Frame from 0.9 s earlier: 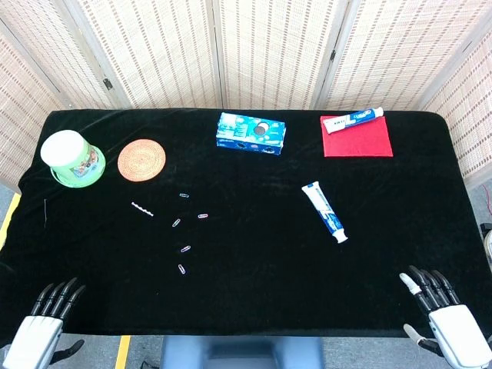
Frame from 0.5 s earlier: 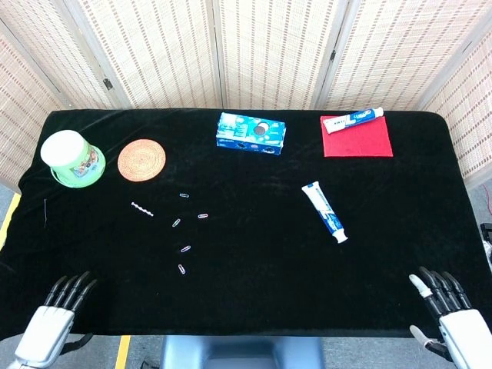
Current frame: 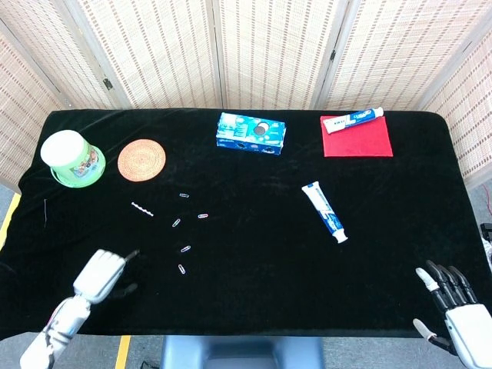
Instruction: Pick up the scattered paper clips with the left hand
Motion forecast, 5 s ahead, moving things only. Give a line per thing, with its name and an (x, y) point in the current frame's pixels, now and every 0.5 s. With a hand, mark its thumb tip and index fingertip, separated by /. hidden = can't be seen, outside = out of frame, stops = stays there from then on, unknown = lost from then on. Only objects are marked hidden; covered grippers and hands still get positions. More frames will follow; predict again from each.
silver beaded magnetic rod: (142, 209) (142, 209) (142, 209) (142, 211) (140, 216) (136, 215) (139, 218) (157, 226) (174, 229) (175, 227) (170, 228)
left robot hand: (135, 286)/(138, 251) (152, 239)/(158, 211) (146, 220)/(149, 198) (144, 220)/(147, 202) (142, 221)/(145, 204) (139, 220)/(140, 204) (142, 224)/(142, 209) (157, 234)/(159, 218) (174, 236)/(177, 220) (175, 233)/(179, 217) (169, 235)/(173, 218)
right robot hand: (415, 321)/(417, 269) (420, 307)/(427, 254) (424, 299)/(433, 247) (421, 300)/(428, 247) (421, 300)/(430, 247) (418, 301)/(425, 248) (416, 302)/(421, 250) (416, 304)/(421, 252) (421, 306)/(428, 253) (424, 306)/(432, 253) (421, 305)/(427, 252)

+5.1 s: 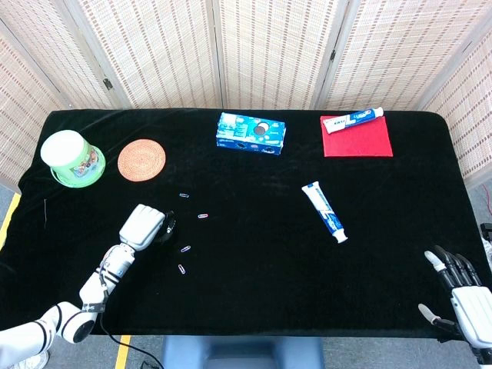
silver beaded magnetic rod: (169, 228) (175, 256) (181, 255) (181, 252) (178, 257) (177, 269) (177, 276) (180, 273) (176, 249) (166, 228) (163, 236)
small metal paper clip: (172, 224) (178, 251) (184, 251) (185, 248) (183, 251) (182, 263) (182, 271) (185, 268) (182, 244) (170, 223) (164, 230)
small metal paper clip: (185, 249) (185, 249) (186, 250) (185, 248) (183, 252) (182, 264) (183, 271) (185, 268) (182, 244) (170, 224) (165, 230)
small metal paper clip: (181, 269) (181, 269) (181, 269) (181, 269) (181, 269) (182, 270) (182, 271) (185, 268) (182, 243) (170, 223) (163, 230)
left robot hand: (168, 235)/(172, 219) (176, 262)/(180, 246) (182, 261)/(186, 245) (181, 258)/(185, 242) (177, 263)/(182, 247) (176, 276)/(181, 259) (177, 282)/(182, 266) (179, 280)/(184, 264) (175, 256)/(179, 238) (165, 234)/(167, 216) (157, 242)/(164, 205)
right robot hand: (420, 305)/(426, 252) (414, 314)/(416, 262) (419, 314)/(423, 262) (420, 312)/(425, 259) (418, 313)/(422, 260) (417, 317)/(420, 264) (417, 320)/(420, 267) (417, 320)/(420, 267) (424, 314)/(430, 261) (424, 307)/(432, 254) (423, 308)/(430, 254)

